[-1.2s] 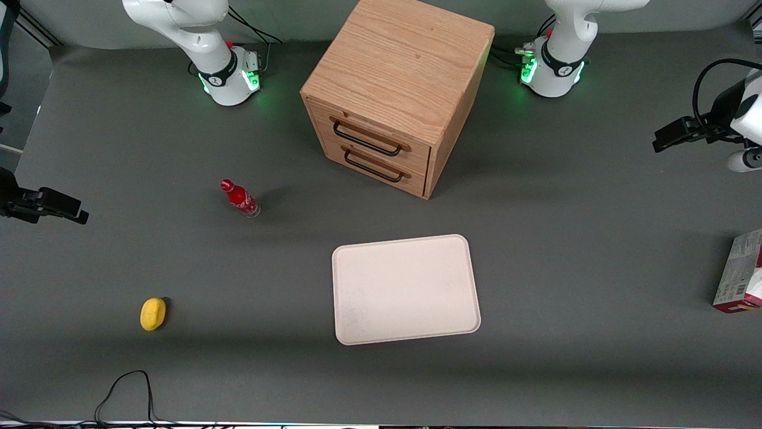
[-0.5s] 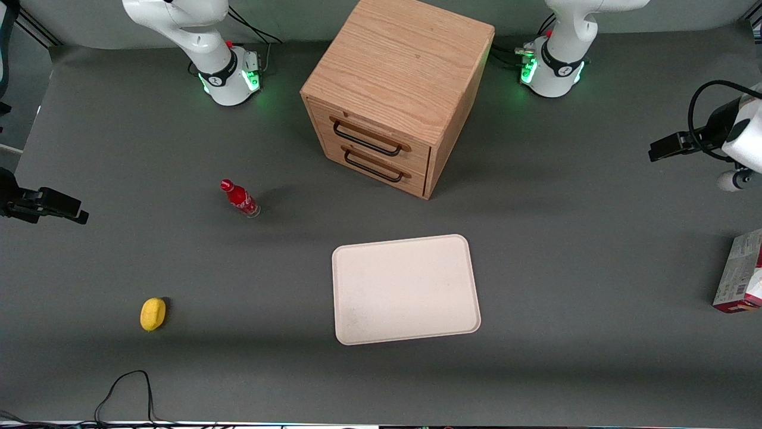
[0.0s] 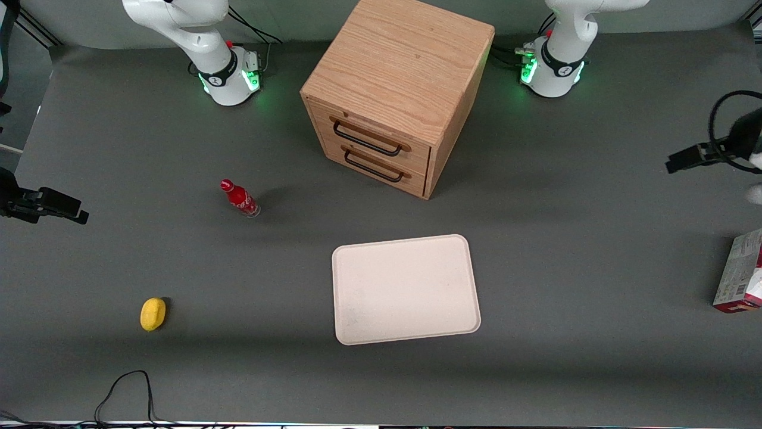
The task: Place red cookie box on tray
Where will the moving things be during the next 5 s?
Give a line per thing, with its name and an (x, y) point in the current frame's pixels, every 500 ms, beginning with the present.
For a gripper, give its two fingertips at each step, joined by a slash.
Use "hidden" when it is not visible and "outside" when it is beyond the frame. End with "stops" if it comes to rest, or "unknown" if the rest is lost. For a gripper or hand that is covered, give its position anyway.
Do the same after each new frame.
red cookie box: (744, 272) (744, 272) (744, 272) (744, 272) (744, 272) (744, 272) (743, 271) (742, 267) (751, 242) (756, 191) (732, 153)
right gripper: (667, 168)/(669, 158) outside outside outside outside (728, 246)/(755, 244) (732, 253)/(755, 251) (743, 257)/(756, 256) (752, 253)/(761, 251) outside (735, 145)/(750, 141)

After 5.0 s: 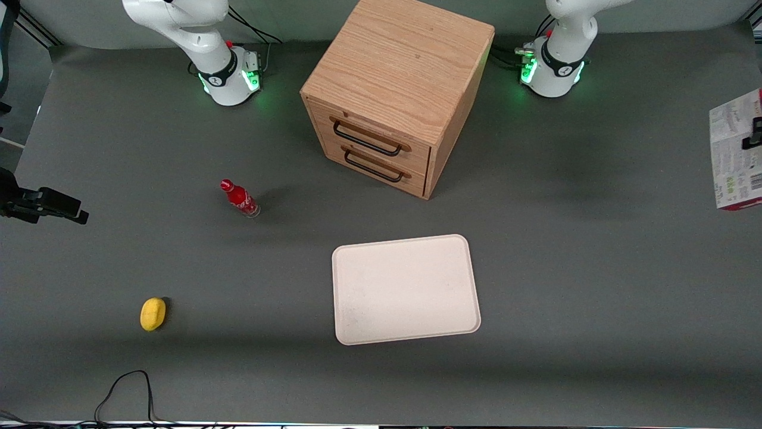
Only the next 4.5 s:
red cookie box: (739, 151) (640, 178) (534, 226) (475, 262) (464, 277) (456, 280) stops
right gripper: (743, 143)/(758, 139) (629, 168)/(646, 166) (521, 222)/(537, 219) (464, 260)/(479, 258) (455, 275)/(469, 273) (448, 278)/(465, 275) (446, 278)/(467, 275) (479, 258)/(498, 253) (549, 215)/(560, 207) (619, 173)/(622, 161)

